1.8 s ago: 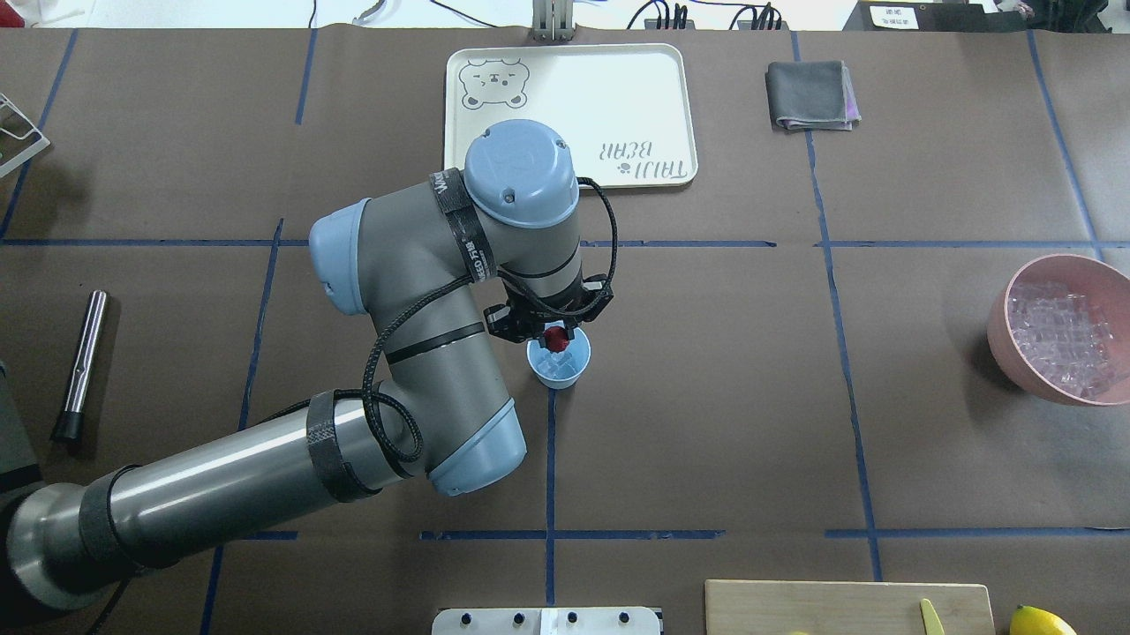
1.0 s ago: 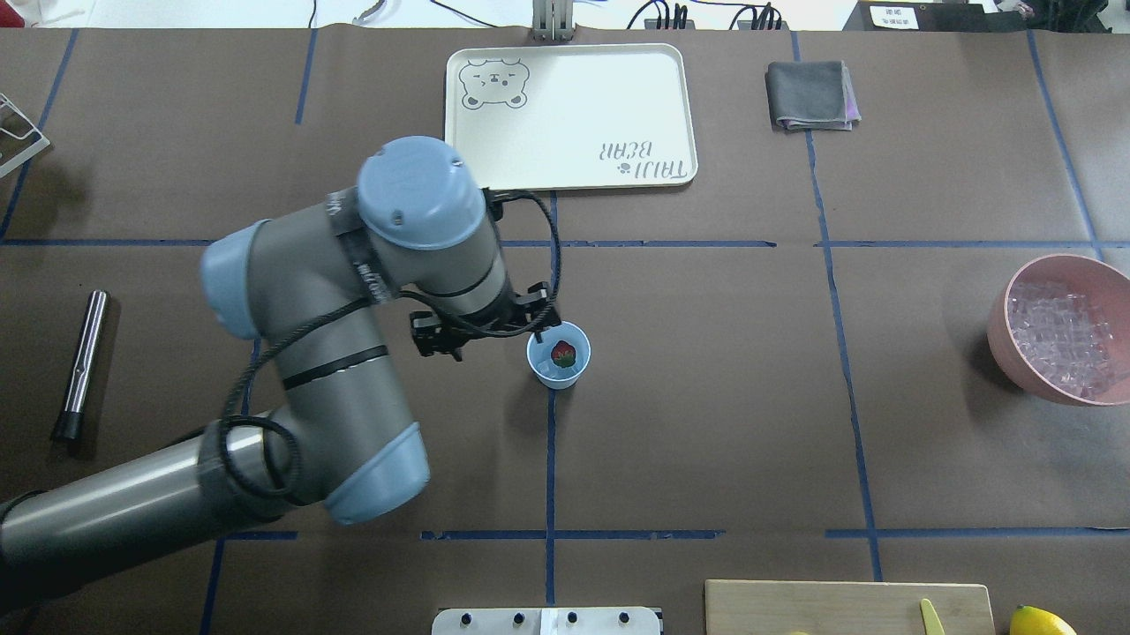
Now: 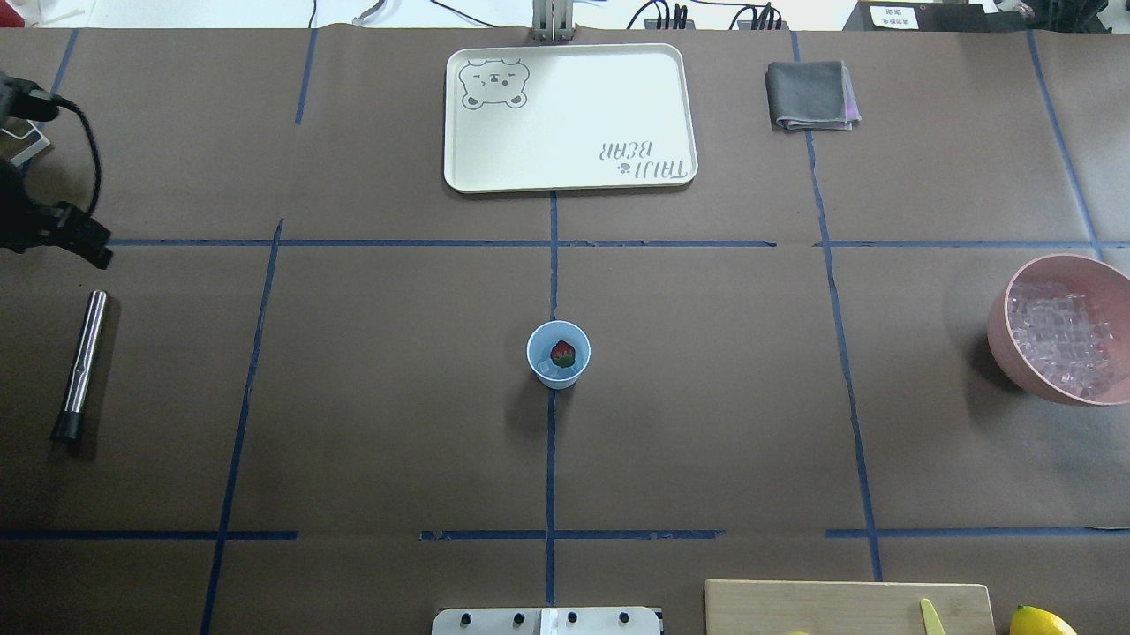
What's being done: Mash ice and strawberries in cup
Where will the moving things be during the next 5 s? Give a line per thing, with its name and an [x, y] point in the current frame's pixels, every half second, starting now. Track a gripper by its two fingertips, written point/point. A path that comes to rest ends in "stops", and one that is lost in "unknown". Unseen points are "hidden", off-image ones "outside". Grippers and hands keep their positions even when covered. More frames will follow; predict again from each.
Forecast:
steel muddler with black tip: [81, 367] [81, 367] [81, 367] [81, 367] [83, 365] [100, 349] [116, 332] [214, 250] [349, 193] [443, 193] [518, 208]
robot's left gripper: [22, 247]/[99, 262] outside outside/[27, 286] [39, 317]/[104, 318] [60, 320]/[117, 322] [87, 321]/[107, 322] [117, 293]/[135, 296] [228, 198]/[243, 206] [359, 136]/[372, 146] [512, 151]/[524, 169] [569, 165]/[581, 190]

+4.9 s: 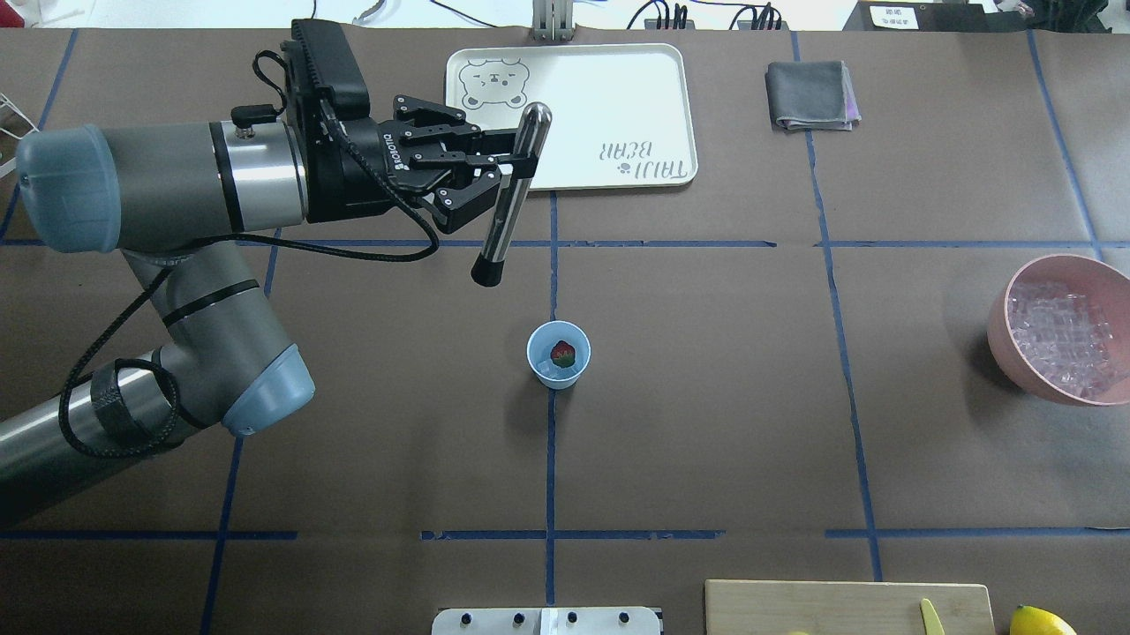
steel muddler with black tip: [510, 196] [539, 242] [567, 287] [571, 315] [572, 327] [577, 319] [588, 270] [538, 246] [445, 229] [343, 214] [164, 227]
robot's left gripper: [548, 146]/[560, 169] [591, 217]/[602, 243] [573, 255]/[584, 277] [577, 294]/[588, 316] [572, 304]/[582, 325] [580, 285]/[591, 306] [592, 231]/[605, 254] [593, 201]/[609, 223] [538, 188]/[554, 208] [376, 169]/[391, 187] [189, 175]/[206, 189]

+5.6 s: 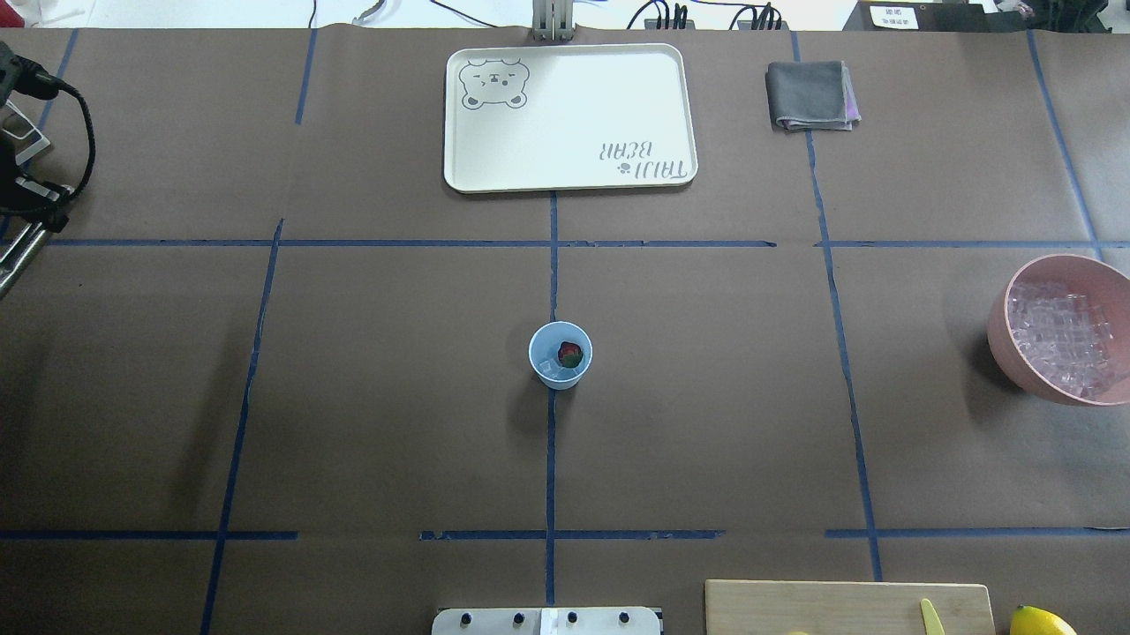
steel muddler with black tip: [11, 263] [2, 301] [2, 319] [3, 334] [12, 342] [20, 344] stops
robot's left gripper: [37, 217]/[59, 225] [14, 254]/[37, 257] [12, 272]/[33, 275] [11, 286]/[32, 288] [19, 295]/[39, 297] [15, 295]/[66, 301] outside/[21, 276] outside outside outside outside

